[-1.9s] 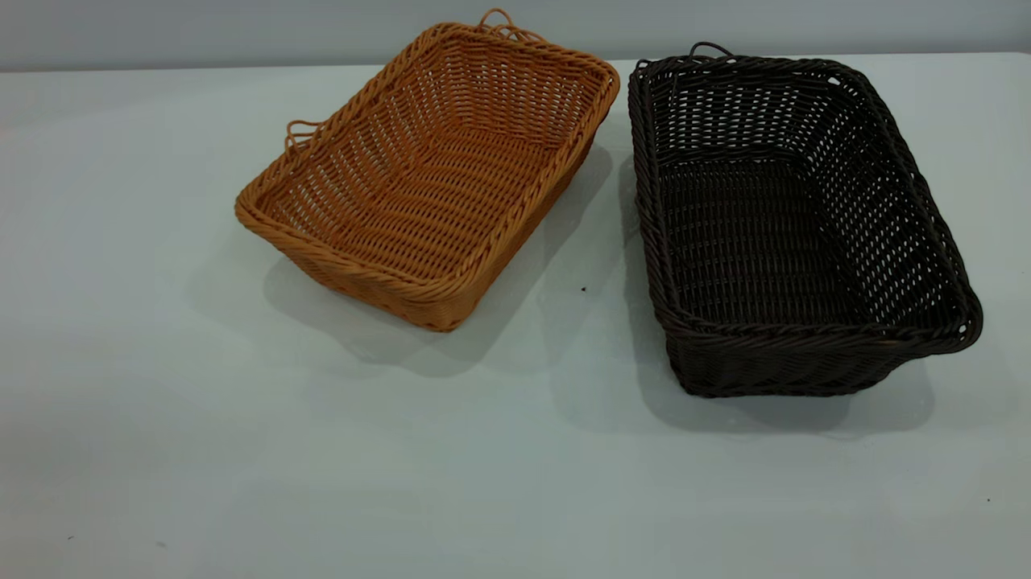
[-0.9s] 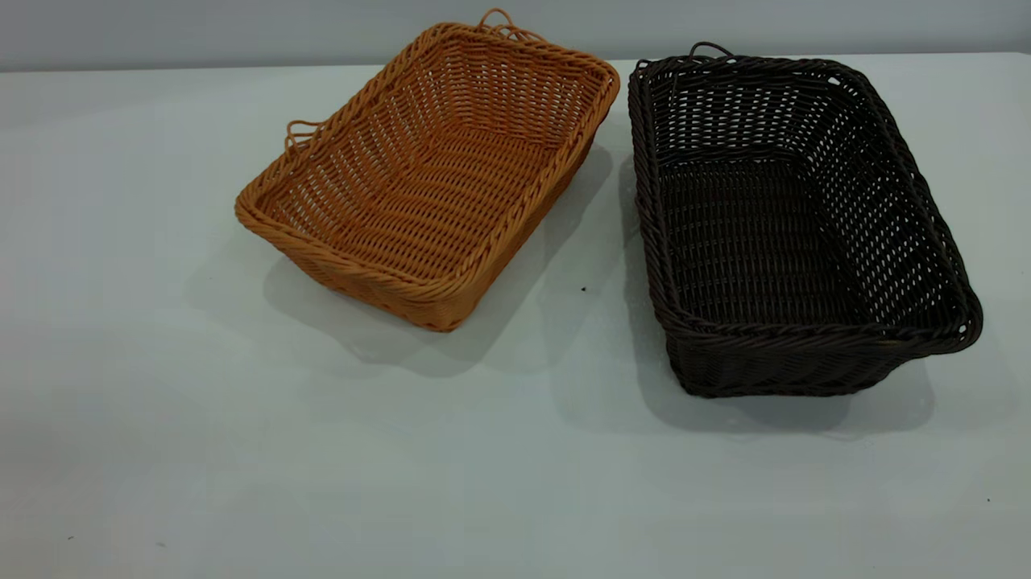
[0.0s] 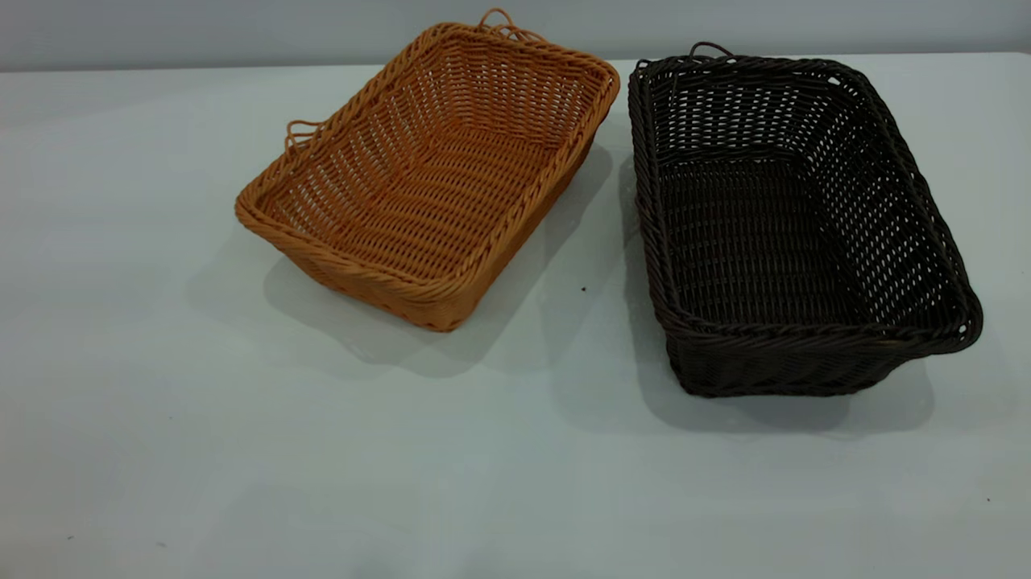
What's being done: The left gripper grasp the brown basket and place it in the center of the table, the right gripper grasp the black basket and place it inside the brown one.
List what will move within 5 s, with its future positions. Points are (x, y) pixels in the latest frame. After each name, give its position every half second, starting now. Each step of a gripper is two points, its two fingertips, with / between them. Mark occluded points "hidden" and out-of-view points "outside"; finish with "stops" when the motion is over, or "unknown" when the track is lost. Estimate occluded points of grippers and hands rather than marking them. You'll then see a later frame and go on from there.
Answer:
brown wicker basket: (430, 175) (430, 175) (430, 175) (430, 175) (430, 175) (385, 56) (369, 10) (389, 51) (417, 106) (444, 160) (497, 208)
black wicker basket: (794, 224) (794, 224) (794, 224) (794, 224) (794, 224) (794, 224) (794, 224) (836, 168) (890, 95) (945, 22) (943, 14)
robot's left gripper: outside outside outside (282, 79)/(338, 96) (350, 169)/(390, 183) (327, 28)/(337, 32) outside outside outside (429, 95)/(430, 102) (541, 159)/(543, 190)
robot's right gripper: outside outside outside outside outside (904, 164)/(982, 244) (773, 288)/(838, 360) (766, 332)/(816, 392) (883, 255)/(890, 263) outside outside

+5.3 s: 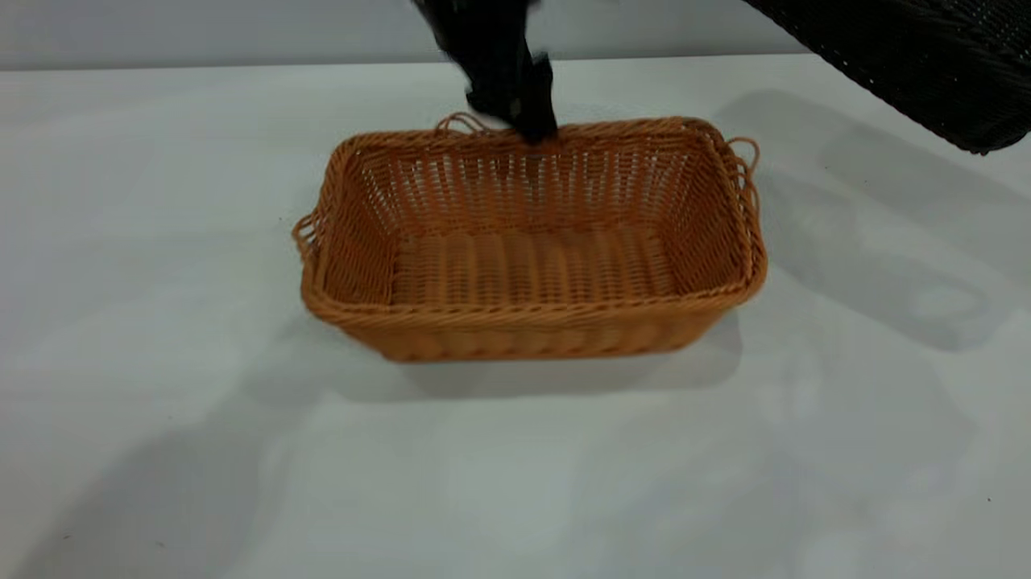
black wicker basket: (941, 10) (750, 61) (545, 122) (513, 173) (523, 181) (532, 189) stops
robot's left gripper: (531, 96)/(547, 140) outside outside outside outside outside outside outside outside outside outside
robot's right gripper: outside (929, 101)/(937, 108) (746, 123)/(755, 127) (709, 182)/(717, 185) (704, 178)/(721, 184) (725, 79)/(797, 94) outside outside outside outside outside

